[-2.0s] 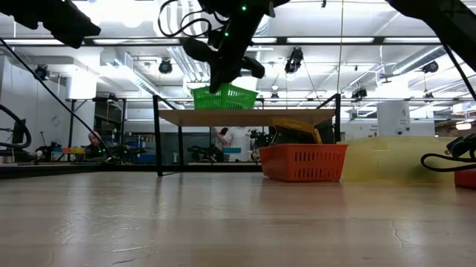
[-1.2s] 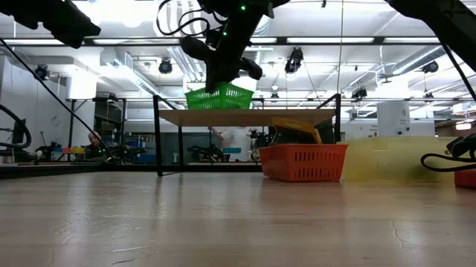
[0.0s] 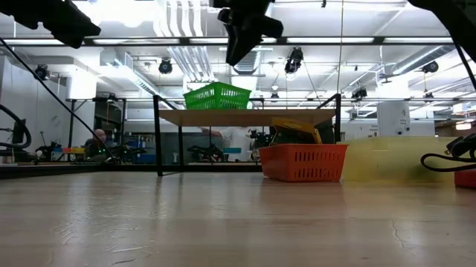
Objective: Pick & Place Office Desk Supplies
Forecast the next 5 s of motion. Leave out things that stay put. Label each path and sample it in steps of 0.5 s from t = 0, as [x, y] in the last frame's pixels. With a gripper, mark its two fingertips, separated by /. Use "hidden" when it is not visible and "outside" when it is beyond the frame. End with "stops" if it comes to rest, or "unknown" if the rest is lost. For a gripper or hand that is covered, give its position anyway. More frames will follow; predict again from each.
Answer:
robot's right gripper: [232, 65]/[230, 63] [237, 73]/[234, 72] [238, 82]/[235, 81] [234, 90]/[231, 88] [229, 83]/[228, 83] [226, 77]/[223, 75] [229, 84]/[225, 81] [229, 91]/[226, 89] [226, 76]/[223, 74] [229, 75]/[227, 73] [232, 83]/[228, 81]

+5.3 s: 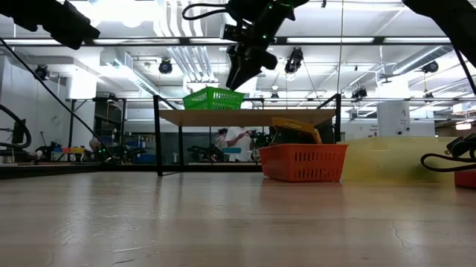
green plastic basket: [213, 101] [214, 101] [214, 99] [213, 96] [210, 95] [204, 95] [198, 95] [197, 93] [197, 97] stops
robot's right gripper: [232, 88]/[228, 85] [233, 96]/[229, 93] [228, 93]/[226, 92] [217, 86]/[217, 85] [210, 80]/[210, 80] [199, 84]/[199, 84] [198, 84]/[198, 84] [196, 81]/[196, 81] [193, 80]/[195, 80] [197, 59]/[197, 59] [236, 63]/[235, 64]

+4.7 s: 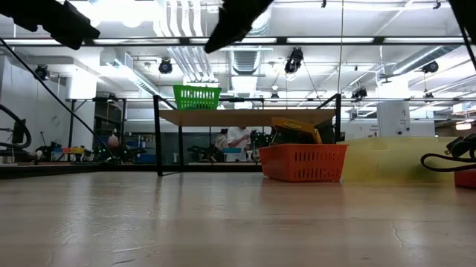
red plastic basket: [302, 162] [302, 162] [302, 162] [302, 162] [302, 162] [302, 162] [300, 159] [298, 156] [290, 143] [287, 123] [284, 103]
robot's right gripper: [204, 49]/[205, 50] [262, 83]/[261, 83] [307, 92]/[302, 91] [329, 128]/[322, 126] [334, 152]/[326, 147] [330, 164]/[323, 158] [325, 161]/[323, 159] [323, 160]/[323, 159] [308, 135]/[308, 135] [303, 118]/[303, 118] [306, 105]/[306, 105]

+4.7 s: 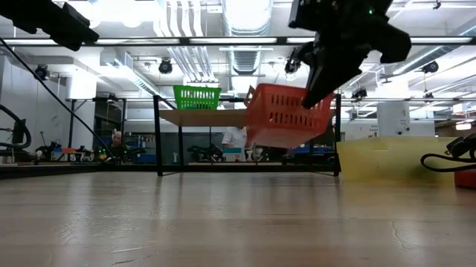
red plastic basket: [288, 116] [281, 94] [274, 72] [269, 72] [262, 82] [254, 92] [249, 95] [246, 95] [245, 98] stops
robot's right gripper: [305, 107]/[305, 107] [303, 101]/[303, 101] [289, 61]/[289, 61] [279, 62]/[279, 62] [267, 71]/[267, 71] [262, 87]/[262, 87] [255, 95]/[255, 95] [251, 89]/[251, 89] [251, 96]/[251, 96] [247, 91]/[247, 90] [245, 81]/[244, 79]

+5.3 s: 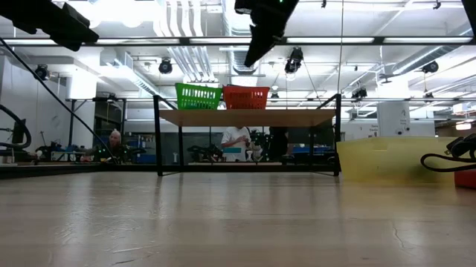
translucent yellow bin: [399, 160] [399, 160] [399, 160] [399, 160] [399, 160] [399, 160] [399, 160] [399, 160] [397, 159] [352, 124] [311, 83]
robot's right gripper: [245, 65]/[246, 66] [278, 62]/[279, 60] [307, 69]/[322, 69] [331, 113]/[350, 110] [342, 144]/[361, 140] [344, 154]/[363, 150] [346, 169]/[365, 165] [356, 172]/[367, 169] [362, 171]/[363, 171] [332, 139]/[332, 139] [302, 82]/[302, 83]

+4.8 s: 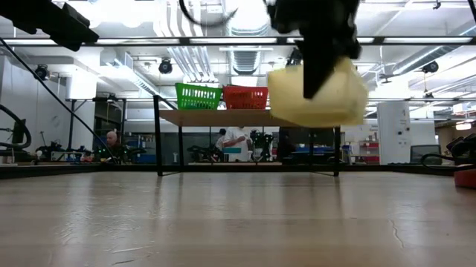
translucent yellow bin: [318, 94] [301, 65] [306, 33] [306, 49] [299, 74] [296, 89] [294, 90] [294, 94] [295, 98] stops
robot's right gripper: [309, 100]/[309, 100] [309, 73]/[309, 73] [326, 24]/[326, 24] [318, 48]/[318, 48] [312, 73]/[312, 73] [305, 89]/[305, 89] [302, 89]/[302, 89] [302, 102]/[302, 102] [303, 103]/[303, 104] [304, 101]/[301, 102] [303, 88]/[300, 89]

